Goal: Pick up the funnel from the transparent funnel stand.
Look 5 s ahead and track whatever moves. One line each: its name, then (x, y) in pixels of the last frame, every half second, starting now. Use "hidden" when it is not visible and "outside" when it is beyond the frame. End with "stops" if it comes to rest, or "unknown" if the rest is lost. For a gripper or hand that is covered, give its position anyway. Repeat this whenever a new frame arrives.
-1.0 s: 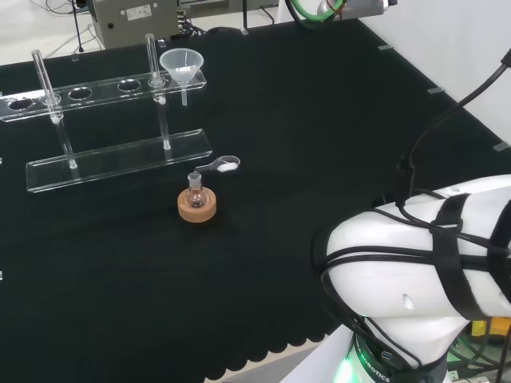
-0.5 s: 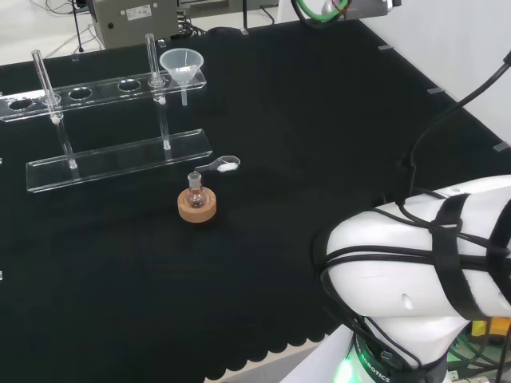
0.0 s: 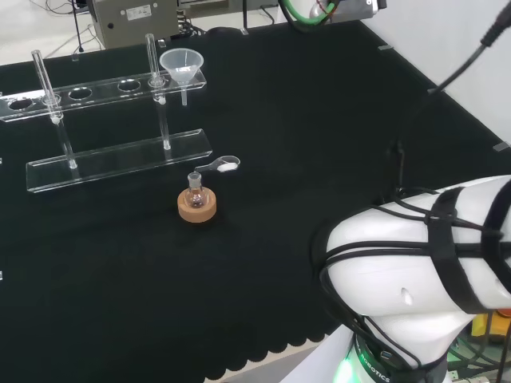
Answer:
robot's hand: outside outside outside (193, 1) (172, 36) (162, 47) (163, 49) (161, 53) (159, 57) (160, 62) (166, 61)

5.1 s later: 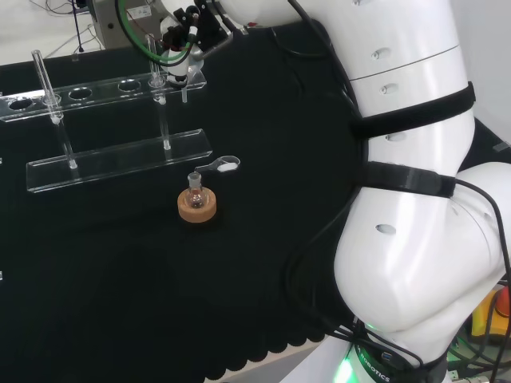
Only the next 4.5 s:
translucent plastic funnel: (184, 66) (183, 68) (184, 70) (184, 63) (182, 41) (184, 28) (190, 19) (194, 24) (211, 59) (230, 89)
robot's hand: (168, 61) (167, 64) (166, 60) (180, 67) (182, 53) outside (177, 2) (186, 5) (205, 44) (232, 83)

